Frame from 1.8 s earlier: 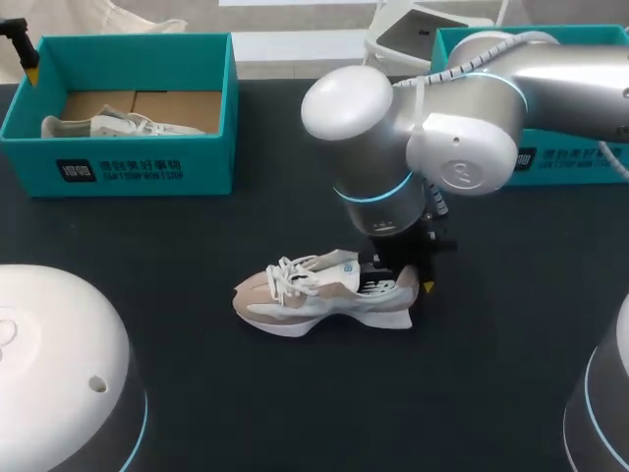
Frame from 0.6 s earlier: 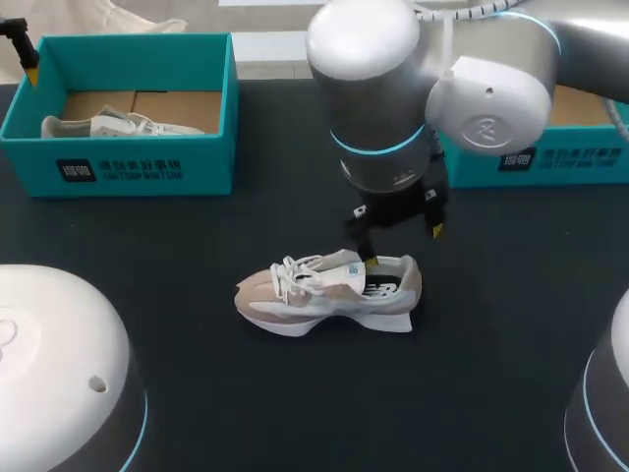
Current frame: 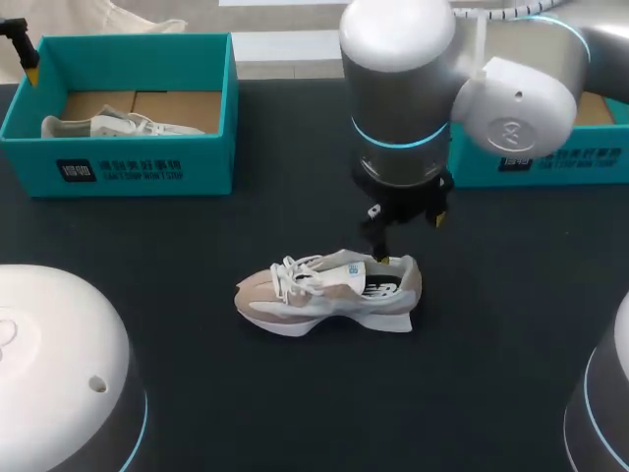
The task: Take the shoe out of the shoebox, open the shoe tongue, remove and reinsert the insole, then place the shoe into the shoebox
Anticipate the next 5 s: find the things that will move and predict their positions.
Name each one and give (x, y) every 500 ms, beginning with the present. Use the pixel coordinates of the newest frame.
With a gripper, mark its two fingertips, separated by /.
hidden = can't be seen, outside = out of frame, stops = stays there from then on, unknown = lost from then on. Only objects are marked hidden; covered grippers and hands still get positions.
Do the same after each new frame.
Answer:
robot's right gripper: (386, 263)/(429, 229) (421, 260)/(444, 217) (441, 276)/(437, 224) (448, 284)/(437, 232) (467, 303)/(460, 255) (459, 310)/(452, 263) (452, 312)/(447, 267) (449, 313)/(444, 268) (424, 313)/(421, 269) (407, 316)/(406, 273) (392, 321)/(391, 277)

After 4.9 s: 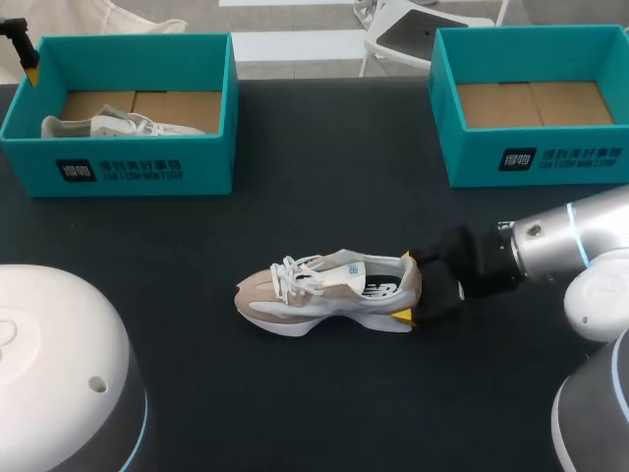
robot's left gripper: (32, 87)/outside (32, 87)/outside (32, 87)/outside (32, 87)/outside (45, 89)/outside (68, 96)/(17, 124) (87, 102)/(60, 140) (130, 117)/(135, 155) (120, 120)/(152, 144) (155, 156)/(206, 161) (192, 187)/(248, 187)
robot's right gripper: (395, 320)/(394, 277) (384, 324)/(383, 281) stops

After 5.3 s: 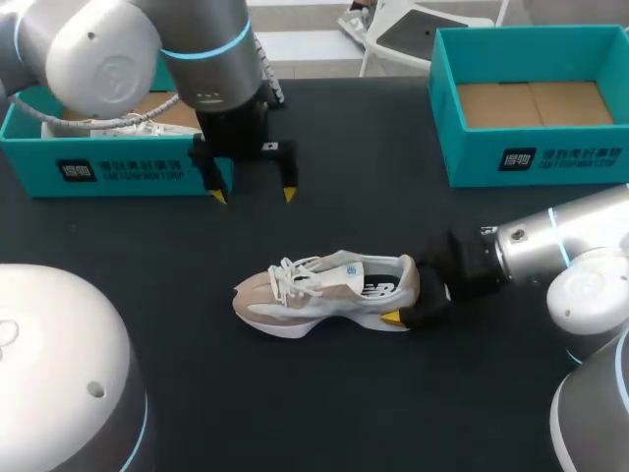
robot's left gripper: (228, 201)/(284, 198) (253, 239)/(310, 227) (260, 236)/(316, 226) (286, 263)/(344, 259) (318, 271)/(373, 272) (324, 276)/(376, 279) (320, 281)/(369, 287) (300, 280)/(348, 290) (301, 273)/(327, 277) (303, 270)/(305, 270) (269, 277)/(289, 279)

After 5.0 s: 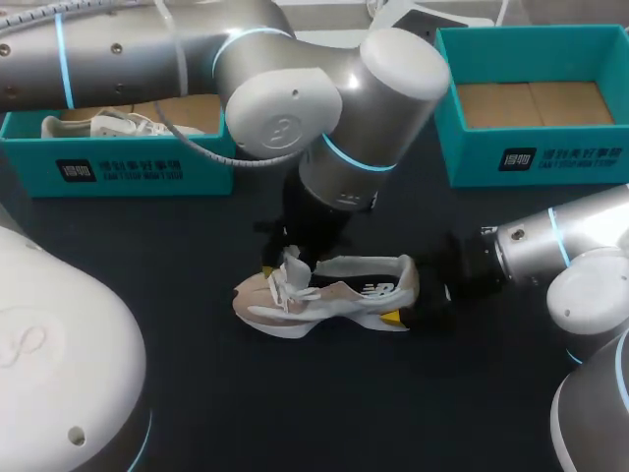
robot's left gripper: (269, 277)/(289, 279) (240, 281)/(262, 283) (221, 293)/(243, 295) (219, 288)/(253, 291) (222, 268)/(276, 275) (246, 226)/(304, 243) (297, 211)/(347, 244) (356, 202)/(375, 229) (366, 217)/(366, 218) (367, 242)/(367, 243) (373, 266)/(373, 267)

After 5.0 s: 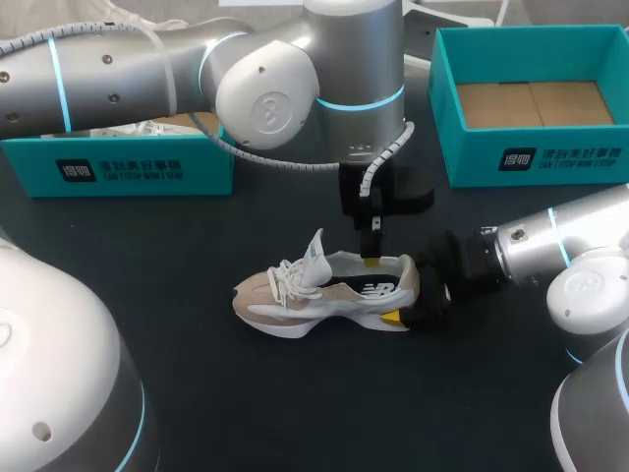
blue and black insole: (331, 294) (331, 294) (331, 294) (331, 294) (331, 294) (331, 294) (331, 294) (332, 291) (333, 284) (335, 276) (343, 274)
robot's left gripper: (373, 266)/(373, 267) (365, 278)/(365, 278) (371, 281)/(371, 281) (366, 297)/(366, 298) (355, 301)/(354, 307) (356, 300)/(353, 315) (356, 300)/(355, 308) (354, 298)/(354, 300) (350, 280)/(350, 281) (339, 263)/(339, 264) (359, 264)/(359, 265)

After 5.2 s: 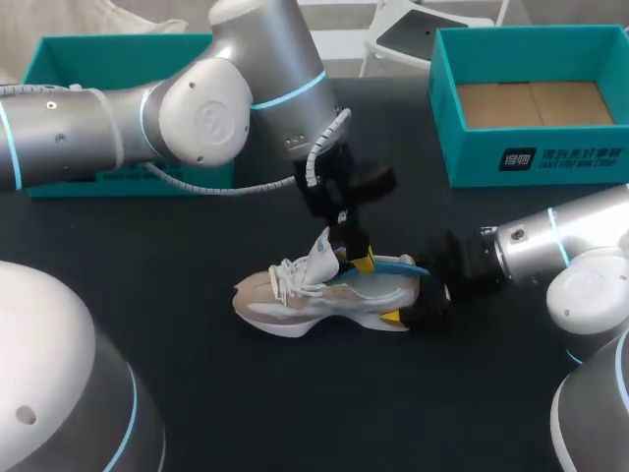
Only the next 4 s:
blue and black insole: (348, 275) (350, 277) (352, 279) (354, 280) (357, 270) (361, 261) (367, 225) (354, 169) (333, 151)
robot's left gripper: (367, 271)/(367, 272) (376, 272)/(373, 286) (375, 274)/(370, 295) (377, 276)/(374, 297) (381, 283)/(380, 286) (383, 265)/(383, 268) (393, 211)/(393, 214) (376, 150)/(377, 152) (340, 130)/(340, 132)

